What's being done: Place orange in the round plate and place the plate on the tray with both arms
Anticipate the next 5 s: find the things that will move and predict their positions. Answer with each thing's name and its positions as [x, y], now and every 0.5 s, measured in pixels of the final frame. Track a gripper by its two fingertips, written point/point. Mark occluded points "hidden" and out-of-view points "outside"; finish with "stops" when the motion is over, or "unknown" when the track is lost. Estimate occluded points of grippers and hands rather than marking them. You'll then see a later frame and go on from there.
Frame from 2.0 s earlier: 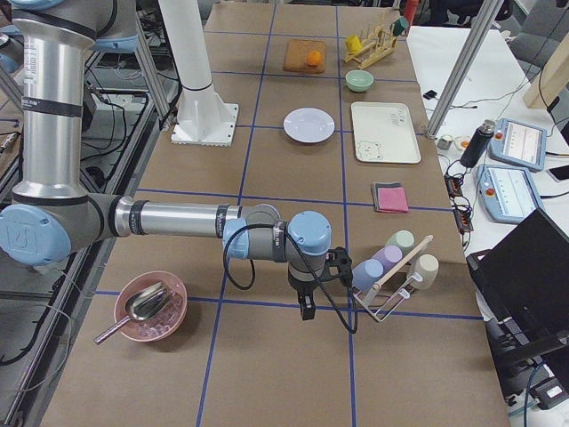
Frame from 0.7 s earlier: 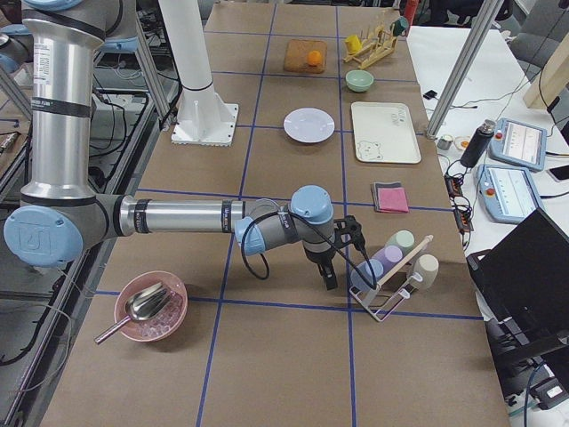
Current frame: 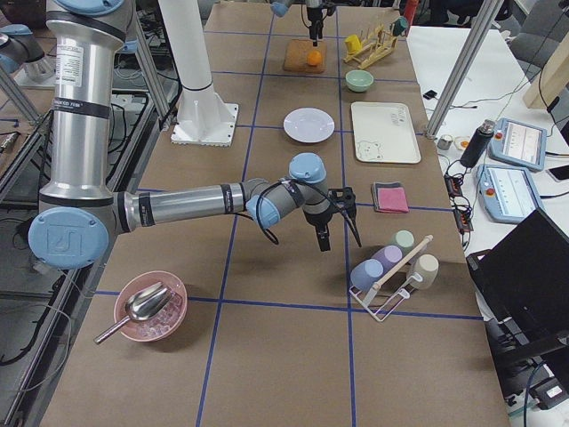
orange: [314, 59] [314, 59] [314, 60] [316, 63] [318, 68] [314, 93] [311, 115] hidden [309, 128] stops
robot's left gripper: [322, 41]/[317, 48] [318, 51]/[313, 60] [317, 55]/[312, 64] [316, 56]/[312, 64] [319, 68]/[316, 75] [310, 95]/[310, 104] [310, 116]/[309, 126] [310, 116]/[310, 128] [323, 69]/[320, 80] [336, 18]/[329, 28] outside
robot's right gripper: [323, 224]/[327, 249] [323, 224]/[326, 249] [323, 225]/[326, 250] [323, 224]/[327, 249] [328, 208]/[329, 232] [332, 178]/[328, 201] [327, 158]/[322, 180] [321, 143]/[314, 165] [315, 129]/[305, 150] [307, 113]/[295, 132] [301, 118]/[290, 136]

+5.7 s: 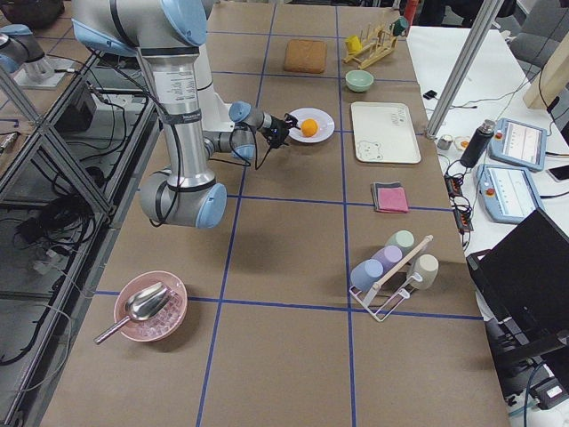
orange: [309, 128] [309, 128] [319, 126] [332, 124] [356, 126] [381, 129] [395, 131] [393, 132] stops
round white plate: [309, 125] [309, 125] [314, 123] [324, 120] [349, 122] [373, 124] [387, 127] [384, 131] stops
robot's right gripper: [299, 130]/[288, 144] [300, 129]/[291, 140] [301, 130]/[296, 136] [309, 123]/[309, 124] [330, 113]/[330, 114] [362, 118]/[361, 119] [373, 124]/[369, 128] [358, 119]/[346, 136] [358, 133]/[350, 151] [360, 180]/[361, 201] [336, 239]/[342, 266]

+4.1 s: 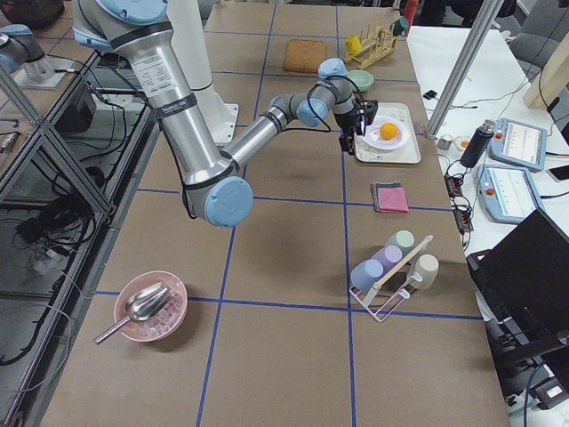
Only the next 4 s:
robot's right gripper: [359, 137]/[352, 155] [359, 188]/[360, 210] [331, 244]/[337, 272] [304, 269]/[309, 301] [297, 275]/[300, 307] [295, 278]/[297, 311] stops

